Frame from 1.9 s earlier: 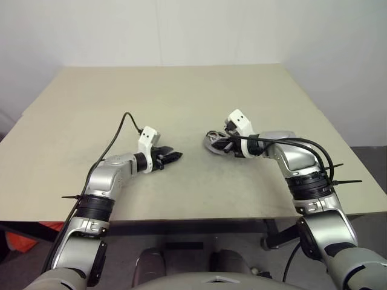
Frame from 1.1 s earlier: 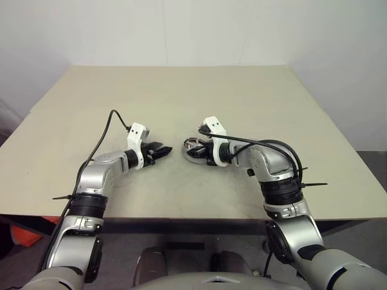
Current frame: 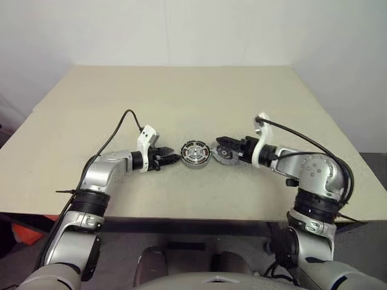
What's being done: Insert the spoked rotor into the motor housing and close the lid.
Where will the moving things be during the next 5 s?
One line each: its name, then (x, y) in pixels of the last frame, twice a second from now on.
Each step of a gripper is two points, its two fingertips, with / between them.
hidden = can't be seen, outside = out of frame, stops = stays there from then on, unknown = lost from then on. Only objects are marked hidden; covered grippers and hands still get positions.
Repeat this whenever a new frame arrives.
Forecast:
round gray lid: (226, 153) (224, 152) (223, 151) (224, 148) (216, 144) (205, 141) (205, 140) (206, 140) (206, 140) (203, 144) (201, 142)
right gripper: (216, 139)/(217, 147) (221, 156)/(225, 159) (222, 151)/(224, 155) (224, 140)/(228, 148) (210, 135)/(215, 144) (192, 131)/(197, 140) (202, 138)/(210, 141) (197, 141)/(209, 138) (198, 140)/(210, 135) (197, 147)/(209, 136) (195, 144)/(207, 134)

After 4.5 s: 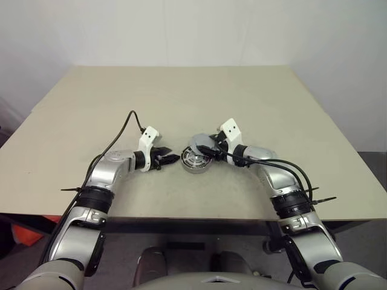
round motor housing with spoked rotor: (196, 159) (195, 160) (196, 165) (197, 167) stops
round gray lid: (203, 144) (201, 142) (200, 156) (198, 162) stops
right gripper: (197, 147)/(209, 136) (195, 144)/(207, 134) (194, 159)/(204, 146) (192, 166)/(201, 150) (193, 170)/(201, 152) stops

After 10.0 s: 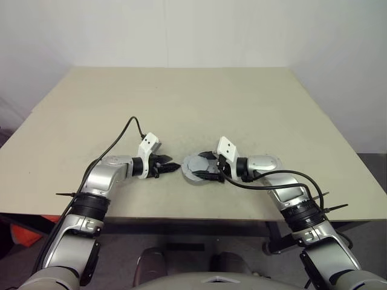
left gripper: (181, 166)/(173, 159) (181, 166)/(173, 159) (181, 166)/(173, 159) (180, 166)/(172, 159) (180, 166)/(172, 159) (182, 166)/(176, 160) (186, 165)/(181, 162) (187, 166)/(183, 164) stops
right gripper: (192, 173)/(198, 155) (192, 173)/(198, 155) (192, 173)/(198, 155) (193, 173)/(198, 155) (194, 174)/(198, 156) (194, 174)/(198, 156) (194, 174)/(198, 155) (193, 174)/(198, 155) (197, 163)/(205, 147) (203, 147)/(216, 135) (206, 156)/(214, 156)

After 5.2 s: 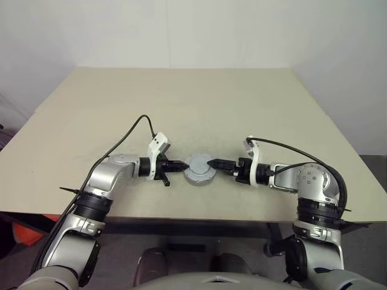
round motor housing with spoked rotor: (200, 170) (197, 167) (195, 166) (194, 163) (192, 156) (192, 148) (192, 137) (189, 130) stops
round gray lid: (200, 166) (197, 163) (195, 162) (194, 159) (192, 152) (192, 144) (192, 133) (189, 127) stops
left gripper: (190, 166)/(185, 165) (187, 164)/(182, 163) (183, 163)/(178, 163) (181, 159)/(177, 160) (180, 153)/(176, 155) (177, 145)/(173, 149) (168, 131)/(164, 138) (177, 127)/(174, 138) (182, 122)/(178, 136) stops
right gripper: (207, 163)/(213, 168) (196, 156)/(204, 168) (193, 159)/(202, 169) (192, 158)/(201, 167) (192, 150)/(201, 160) (192, 141)/(200, 152) (193, 129)/(201, 142) (190, 124)/(198, 137) stops

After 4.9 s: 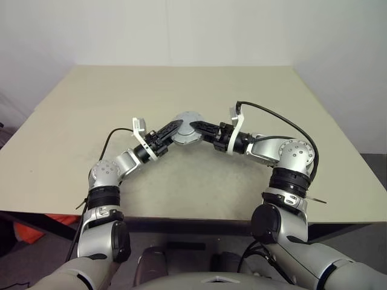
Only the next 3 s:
round motor housing with spoked rotor: (188, 129) (187, 136) (169, 138) (139, 136) (126, 137) stops
round gray lid: (188, 126) (187, 133) (169, 135) (139, 132) (126, 133) stops
left gripper: (183, 120)/(178, 135) (181, 126)/(177, 138) (163, 129)/(159, 141) (130, 125)/(129, 138) (108, 120)/(106, 130) (133, 124)/(124, 123) (176, 141)/(165, 132)
right gripper: (189, 123)/(197, 136) (191, 122)/(201, 133) (194, 119)/(204, 129) (194, 121)/(204, 131) (193, 126)/(205, 131) (207, 137)/(221, 132) (226, 148)/(239, 136)

